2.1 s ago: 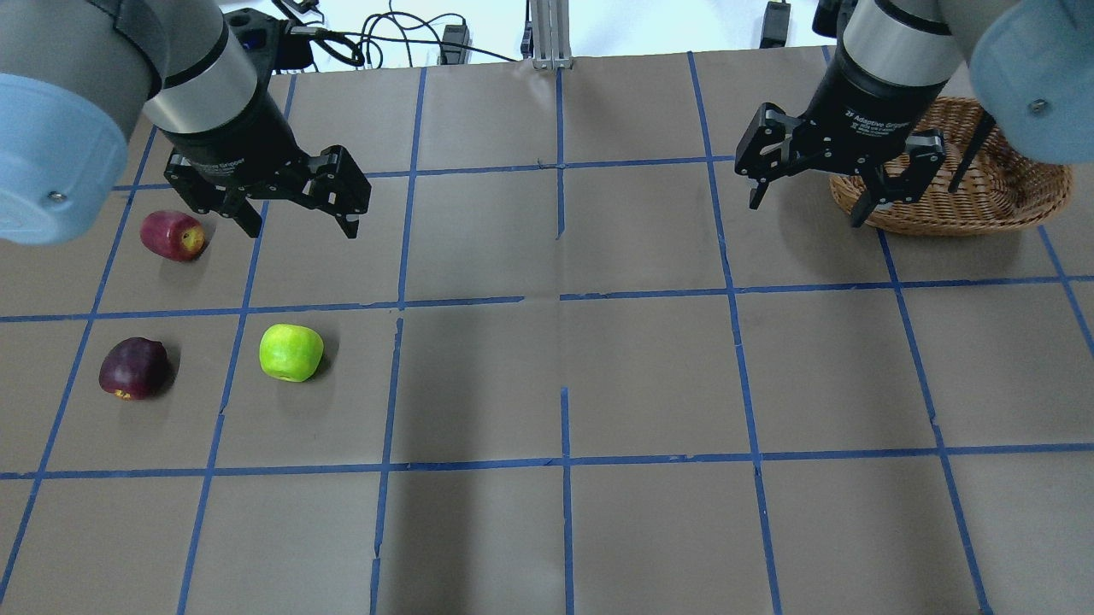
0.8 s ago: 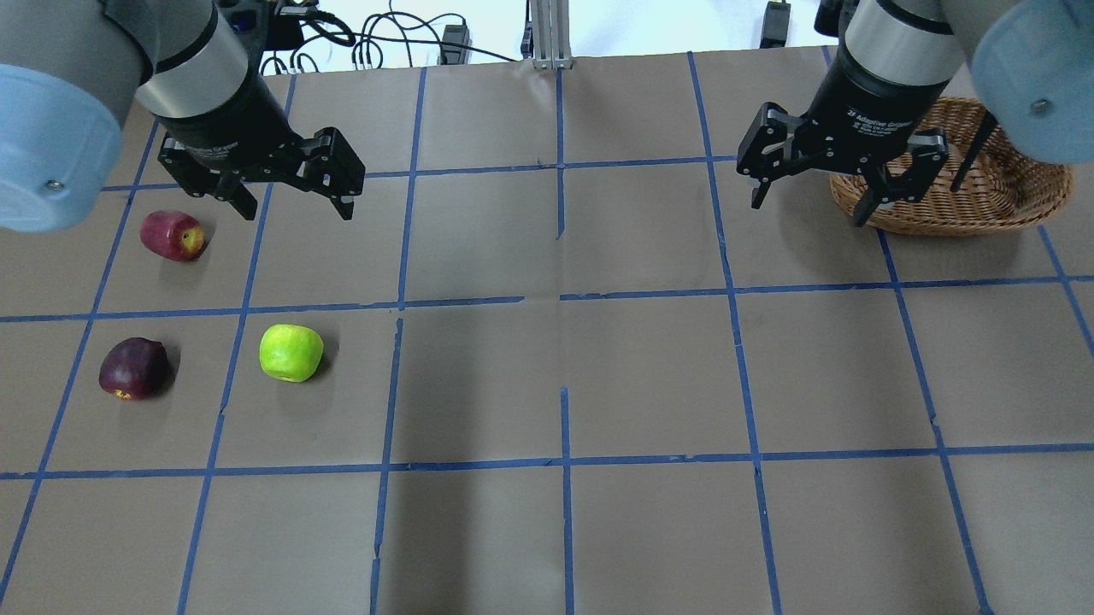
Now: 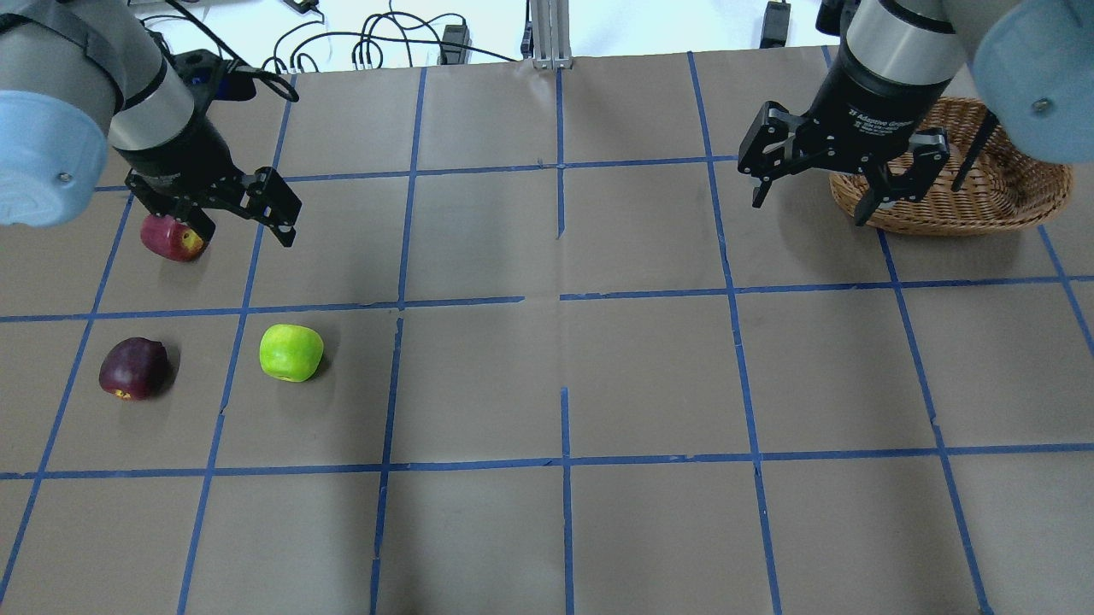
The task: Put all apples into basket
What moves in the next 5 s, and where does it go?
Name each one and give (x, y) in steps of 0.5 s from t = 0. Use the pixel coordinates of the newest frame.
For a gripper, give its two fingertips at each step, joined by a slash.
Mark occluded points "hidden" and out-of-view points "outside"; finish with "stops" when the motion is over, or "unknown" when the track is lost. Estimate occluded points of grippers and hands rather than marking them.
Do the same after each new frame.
green apple: (291, 352) (291, 352) (291, 348) (291, 343) (302, 324) (411, 309) (520, 295) (569, 285) stops
robot's left gripper: (214, 237)/(287, 242) (218, 288)/(282, 289) (251, 337)/(310, 338) (264, 356)/(319, 360) (277, 321)/(325, 319) (385, 273)/(434, 251) (525, 292)/(574, 272) (533, 285)/(590, 265) (410, 228)/(475, 211) (208, 247)/(270, 248) (98, 294)/(146, 312)
robot's right gripper: (759, 202)/(852, 219) (759, 203)/(851, 220) (759, 204)/(851, 221) (761, 205)/(854, 222) (763, 206)/(855, 222) (762, 203)/(854, 219) (779, 197)/(870, 215) (796, 207)/(883, 228) (757, 224)/(839, 244) (642, 227)/(715, 243) (566, 252)/(631, 264)

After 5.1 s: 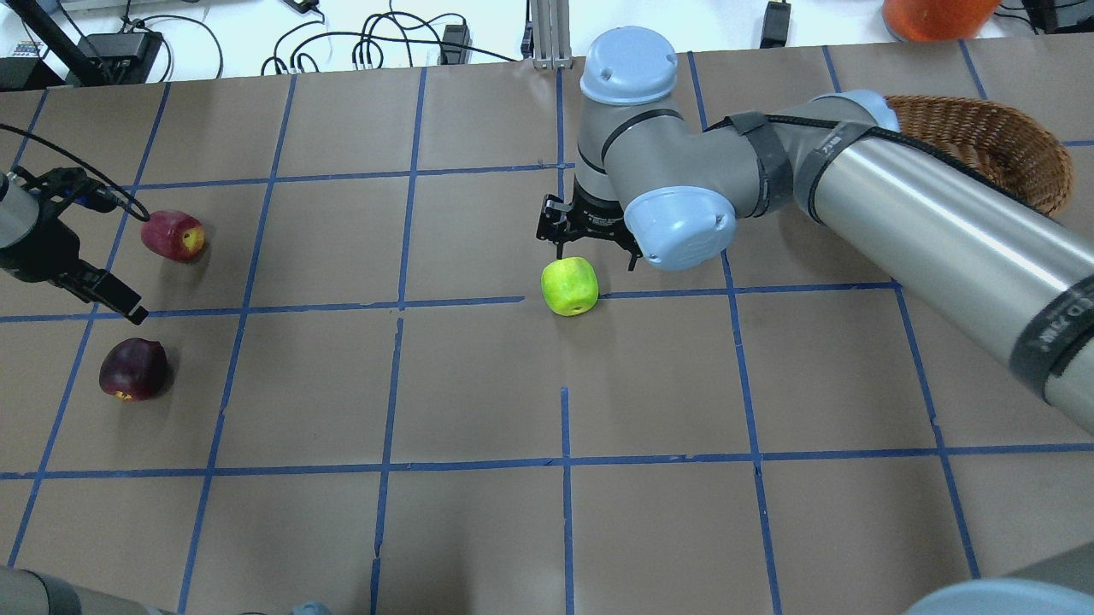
green apple: (569, 285) (569, 285) (570, 286) (571, 287) (596, 260) (782, 164) (892, 154) (997, 149) (1018, 162) (1015, 178) (1013, 182)
dark purple apple: (135, 367) (135, 367) (138, 359) (143, 345) (258, 268) (471, 241) (516, 262) (552, 285) (562, 292) stops
robot's left gripper: (93, 300)/(141, 319) (99, 352)/(144, 373) (115, 364)/(159, 382) (143, 324)/(184, 337) (270, 258)/(318, 252) (446, 245)/(494, 230) (534, 296)/(583, 287) (512, 260)/(571, 244) (329, 187)/(390, 164) (173, 175)/(229, 179) (134, 198)/(180, 213)
robot's right gripper: (563, 255)/(628, 266) (545, 274)/(606, 281) (543, 288)/(602, 295) (546, 294)/(598, 300) (584, 247)/(638, 255) (744, 168)/(803, 172) (898, 143)/(960, 131) (992, 152)/(1050, 136) (980, 174)/(1035, 161) (983, 182)/(1045, 170) (966, 141)/(1032, 126)

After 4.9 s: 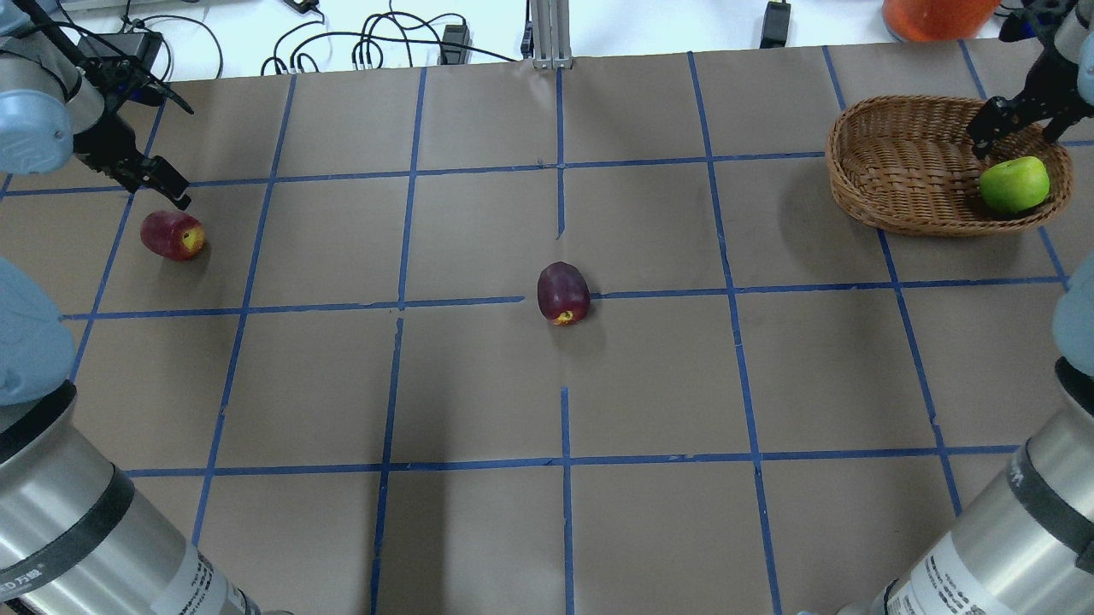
dark purple apple: (562, 292) (562, 292) (562, 292) (562, 292) (562, 292) (563, 292) (566, 292) (662, 252) (835, 182) (915, 155) (927, 160)
red apple: (173, 234) (174, 234) (182, 230) (216, 205) (272, 196) (346, 207) (410, 199) (457, 222) (530, 269) (562, 289) (564, 290)
robot's left gripper: (137, 190)/(184, 205) (152, 234)/(195, 247) (168, 238)/(199, 247) (200, 218)/(238, 218) (258, 215)/(303, 203) (330, 228)/(376, 212) (394, 217)/(439, 200) (457, 236)/(502, 221) (532, 288)/(574, 276) (523, 288)/(581, 269) (418, 248)/(489, 232)
robot's right gripper: (977, 152)/(1043, 138) (835, 131)/(901, 119) (648, 184)/(714, 181) (560, 263)/(623, 263) (535, 282)/(595, 285) (532, 298)/(590, 301) (542, 298)/(589, 299) (609, 240)/(659, 243) (796, 167)/(851, 172) (919, 154)/(973, 151) (927, 174)/(979, 169)

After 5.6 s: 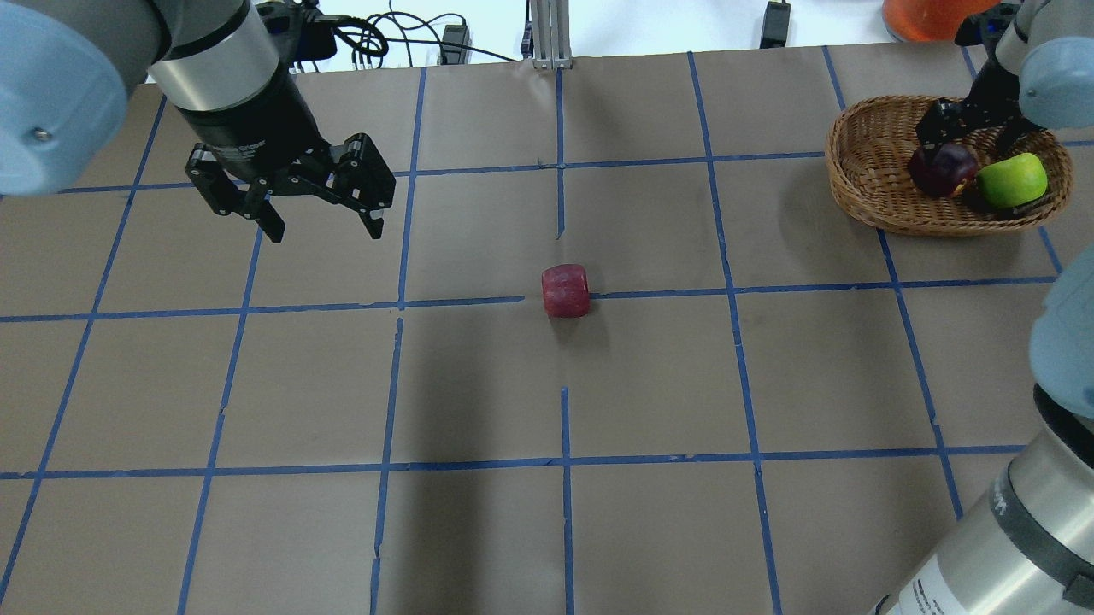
red apple: (566, 290) (566, 290) (566, 290) (564, 291) (561, 292) (558, 293) (618, 257) (709, 201) (811, 152) (899, 151) (894, 169)
robot's left gripper: (287, 237)/(376, 233) (281, 222)/(370, 219) (288, 204)/(376, 201) (287, 204)/(375, 201) (284, 204)/(372, 201) stops
robot's right gripper: (927, 155)/(994, 148) (784, 152)/(851, 150) (621, 218)/(687, 219) (555, 262)/(617, 265) (534, 272)/(595, 278) (529, 279)/(587, 286) (534, 282)/(577, 286) (608, 202)/(654, 211) (787, 138)/(835, 148) (877, 141)/(925, 143) (876, 145)/(924, 147)

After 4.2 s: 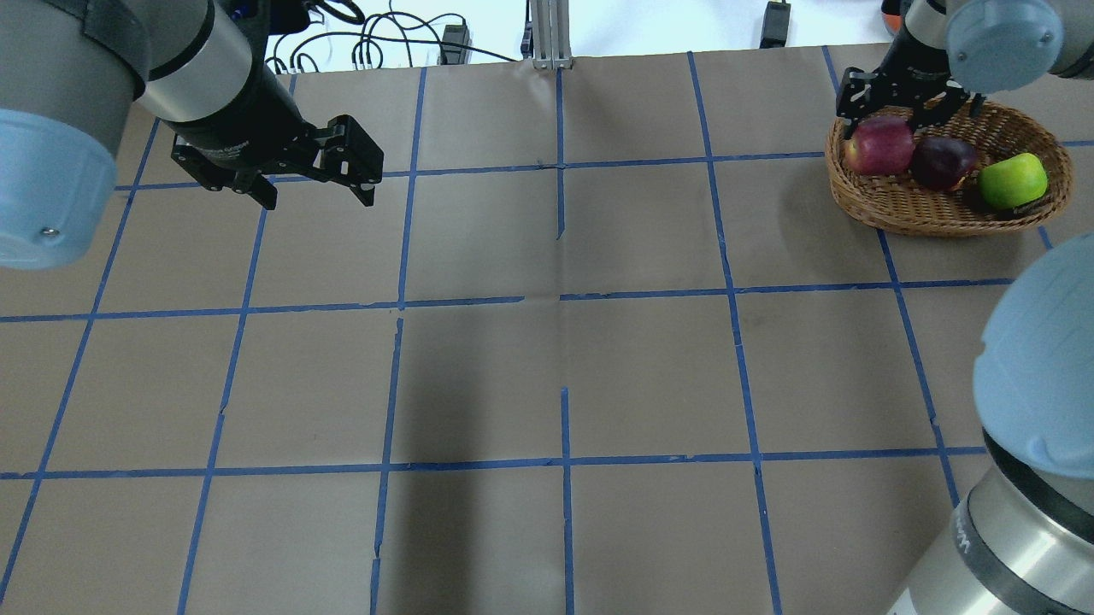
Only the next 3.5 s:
red apple: (879, 145) (905, 157) (890, 167) stops
robot's right gripper: (845, 135)/(894, 141) (877, 145)/(925, 147) (871, 140)/(935, 143) (848, 138)/(921, 141) (758, 151)/(840, 150) (749, 208)/(839, 208) (752, 222)/(843, 225) (760, 207)/(853, 212)

